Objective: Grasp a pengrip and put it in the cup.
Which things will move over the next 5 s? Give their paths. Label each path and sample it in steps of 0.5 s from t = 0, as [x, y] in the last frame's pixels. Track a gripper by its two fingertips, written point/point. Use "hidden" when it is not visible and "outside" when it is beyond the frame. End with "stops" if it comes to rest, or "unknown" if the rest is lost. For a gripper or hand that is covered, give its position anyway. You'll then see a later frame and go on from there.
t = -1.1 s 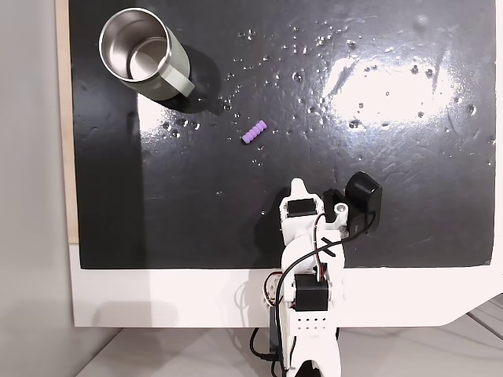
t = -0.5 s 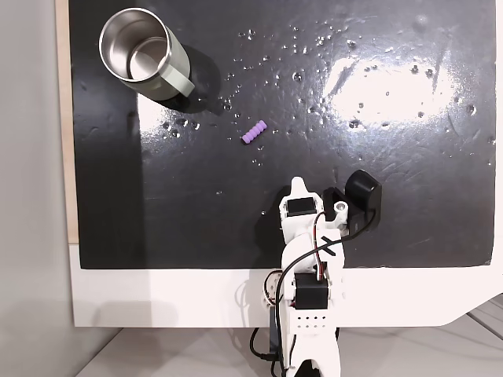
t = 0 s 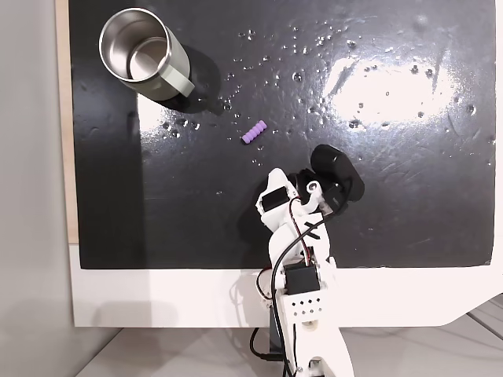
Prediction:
gripper: [283, 168]/[283, 168] [269, 149]/[269, 149] [241, 150]/[238, 145] [251, 140]/[244, 121] [259, 136]/[252, 115] [262, 139]/[261, 137] [247, 119]/[246, 117] [181, 81]/[180, 80] [149, 26]/[148, 25] [136, 29]/[135, 28] [132, 34]/[105, 9]

